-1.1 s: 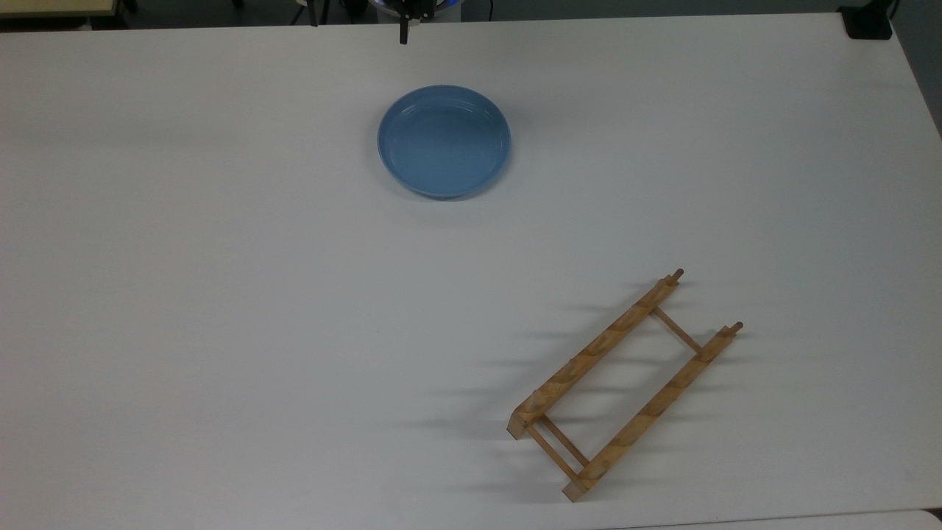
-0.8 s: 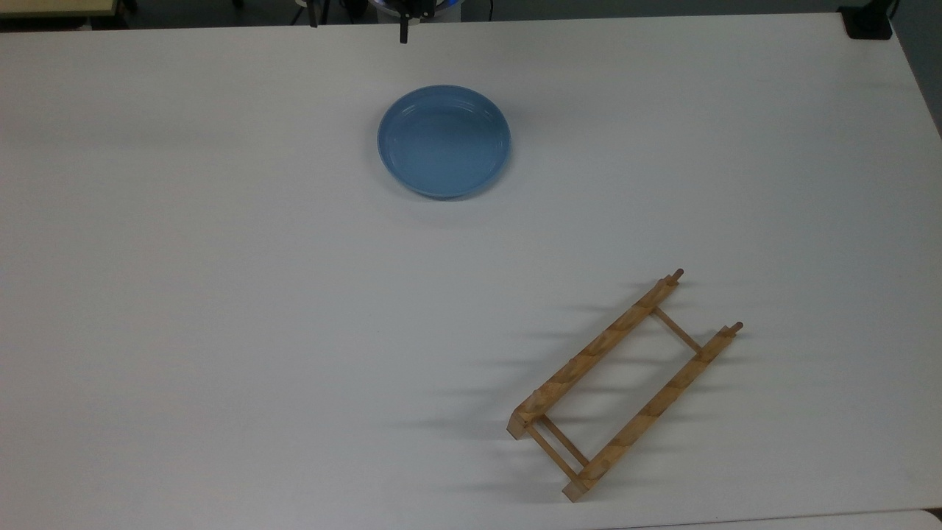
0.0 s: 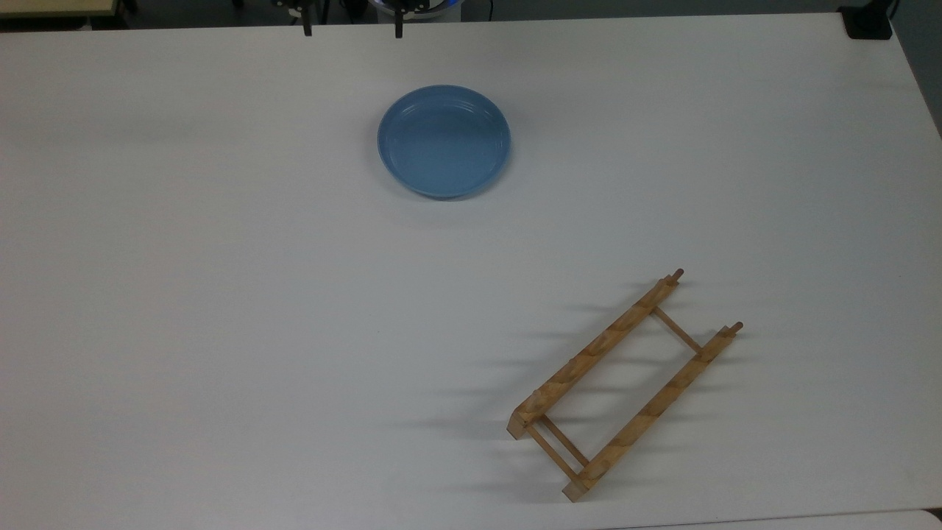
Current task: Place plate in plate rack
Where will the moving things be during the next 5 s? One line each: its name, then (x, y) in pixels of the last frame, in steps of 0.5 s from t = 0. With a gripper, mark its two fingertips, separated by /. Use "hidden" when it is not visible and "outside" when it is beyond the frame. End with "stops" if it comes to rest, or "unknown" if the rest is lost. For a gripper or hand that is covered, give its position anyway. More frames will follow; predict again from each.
blue plate: (443, 141) (443, 141) (443, 141) (443, 141) (435, 140) (436, 131) (473, 125) (579, 177) (636, 249) (672, 287) (693, 306)
gripper: (314, 29)/(395, 32) (313, 66)/(383, 46) (345, 125)/(388, 107) (360, 158)/(387, 146) (372, 157)/(375, 155) (362, 147)/(365, 146) (383, 127)/(386, 126) (496, 151)/(500, 152) (548, 198)/(552, 199) (573, 223)/(577, 224) (610, 248)/(613, 249)

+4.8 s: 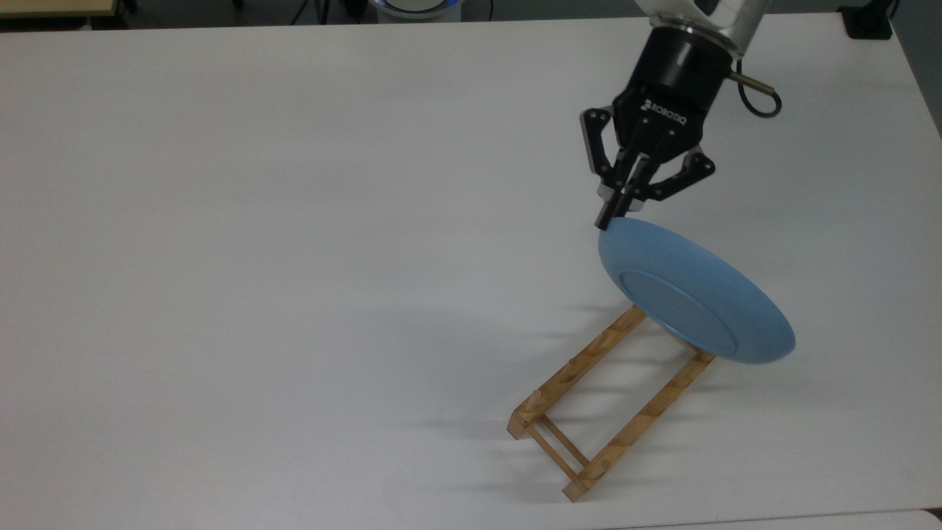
blue plate: (696, 290) (689, 322) (682, 334) (669, 335) (659, 340) (656, 347) stops
gripper: (600, 228)/(604, 229) (605, 264)/(608, 266) (606, 280)/(609, 281) (597, 281)/(600, 283) (595, 266)/(608, 274) (573, 243)/(631, 283) (586, 217)/(658, 260) (566, 174)/(641, 216) (509, 137)/(584, 171) (435, 73)/(516, 81) (345, 44)/(429, 46)

